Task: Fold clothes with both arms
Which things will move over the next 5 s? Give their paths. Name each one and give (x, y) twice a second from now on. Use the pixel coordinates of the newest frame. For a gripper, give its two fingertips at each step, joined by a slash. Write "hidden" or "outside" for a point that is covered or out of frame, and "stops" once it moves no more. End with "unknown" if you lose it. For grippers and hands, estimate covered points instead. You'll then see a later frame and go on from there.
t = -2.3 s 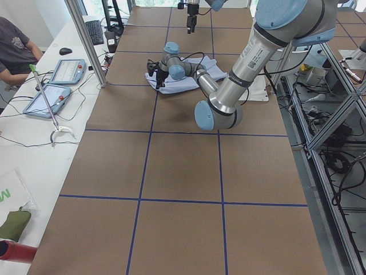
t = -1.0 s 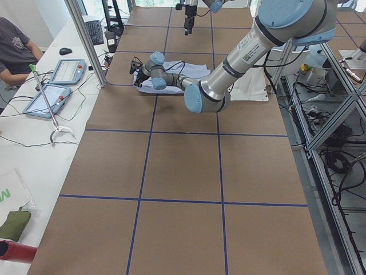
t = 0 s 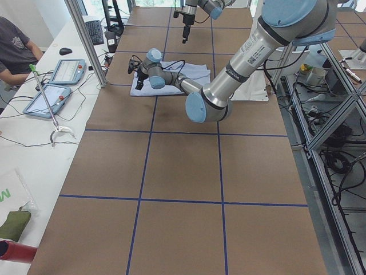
robot's left gripper: (138, 91)/(140, 79) (146, 99)/(149, 87) (150, 100)/(154, 88) stops
robot's right gripper: (183, 45)/(185, 42) (181, 54)/(182, 48) (181, 68)/(181, 60) (175, 77)/(174, 68) (171, 82)/(170, 72) (171, 82)/(169, 72) (172, 82)/(170, 72) (172, 82)/(170, 72) (172, 81)/(170, 71) (172, 80)/(169, 70) (170, 77)/(167, 67)

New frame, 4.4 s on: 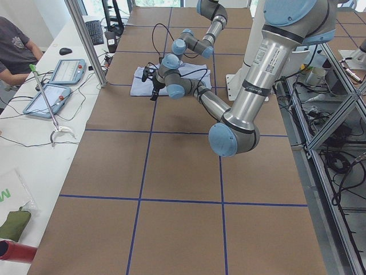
robot's right gripper: (172, 81)/(170, 70) (170, 78)/(168, 68) (170, 75)/(167, 65) (170, 76)/(167, 66) (169, 76)/(167, 70) (170, 76)/(169, 72) (171, 77)/(170, 74) (171, 76)/(171, 75) (172, 72)/(172, 72) (171, 65)/(170, 64) (169, 61)/(169, 61)

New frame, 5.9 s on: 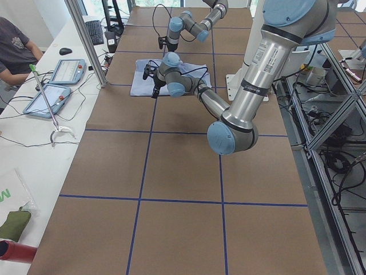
robot's right gripper: (171, 62)/(170, 58) (171, 63)/(170, 54) (175, 66)/(174, 57) (184, 73)/(183, 64) (188, 76)/(186, 67) (189, 77)/(188, 68) (193, 77)/(191, 68) (200, 79)/(196, 71) stops

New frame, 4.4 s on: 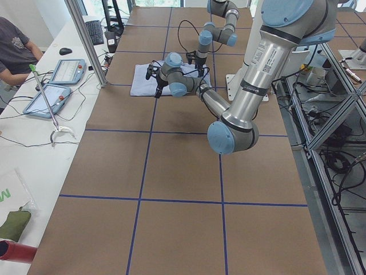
robot's right gripper: (199, 78)/(196, 69) (199, 77)/(196, 68) (198, 75)/(195, 66) (199, 73)/(197, 65) (201, 75)/(198, 68) (200, 74)/(200, 73) (200, 73)/(200, 73) (201, 67)/(201, 67) (202, 66)/(202, 66) (204, 66)/(204, 66) (204, 65)/(204, 63)

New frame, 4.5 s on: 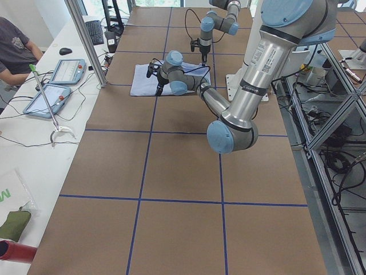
robot's left gripper: (156, 95)/(160, 83) (156, 93)/(160, 81) (156, 93)/(159, 81) (156, 94)/(160, 82) (157, 93)/(160, 81) (167, 90)/(168, 77) (192, 87)/(191, 75) (206, 92)/(204, 82) (207, 93)/(205, 85) (208, 91)/(206, 84) (208, 90)/(207, 85)
robot's right gripper: (204, 66)/(204, 66) (204, 65)/(204, 63) (204, 64)/(205, 56) (205, 61)/(205, 54) (205, 59)/(206, 52) (205, 57)/(205, 50) (204, 54)/(204, 48) (203, 53)/(203, 48) stops

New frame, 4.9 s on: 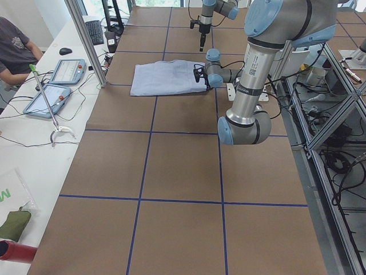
robot's right gripper: (201, 52)/(202, 47) (201, 52)/(202, 47) (201, 52)/(202, 47) (202, 58)/(204, 53) (205, 66)/(209, 60) (204, 68)/(208, 62) (203, 69)/(207, 63) (202, 69)/(207, 63) (202, 69)/(206, 63) stops

